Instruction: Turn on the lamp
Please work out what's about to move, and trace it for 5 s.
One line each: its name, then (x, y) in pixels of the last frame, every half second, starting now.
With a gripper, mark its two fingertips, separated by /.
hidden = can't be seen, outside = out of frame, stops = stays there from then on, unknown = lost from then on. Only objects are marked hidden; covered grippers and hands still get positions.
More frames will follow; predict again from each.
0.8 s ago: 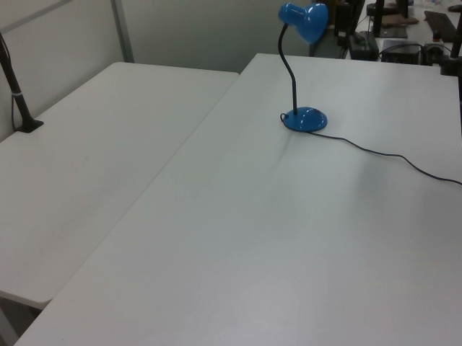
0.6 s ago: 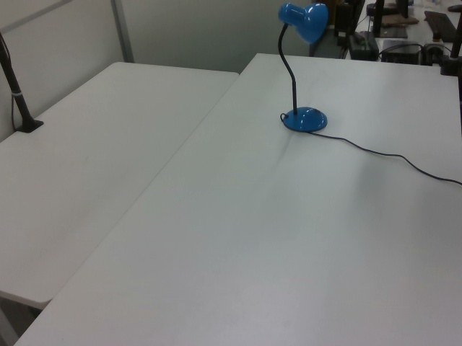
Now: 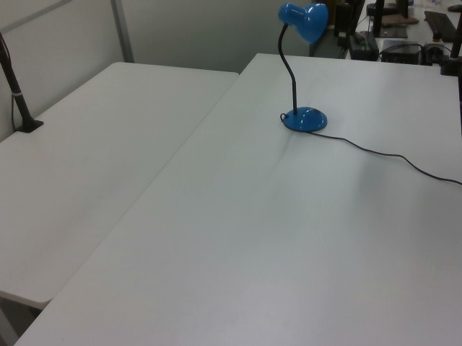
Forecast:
gripper: (350, 35)/(342, 46) (357, 35)/(356, 46) (367, 43)/(370, 55) (347, 76)/(347, 78) (327, 94)/(327, 94) (317, 105)/(317, 105) (316, 107)/(316, 107) (316, 108)/(316, 108) (316, 108)/(316, 108) (315, 108)/(315, 108) (329, 108)/(329, 108)

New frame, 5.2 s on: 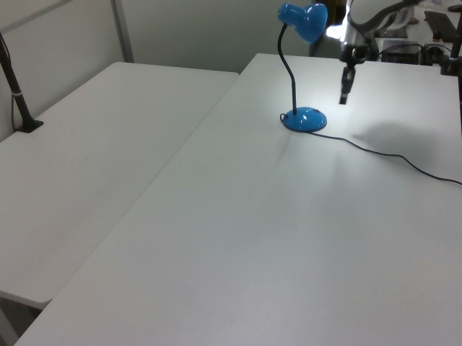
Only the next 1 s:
gripper: (343, 104)/(343, 104) (373, 68)/(374, 71) (360, 46)/(355, 55)

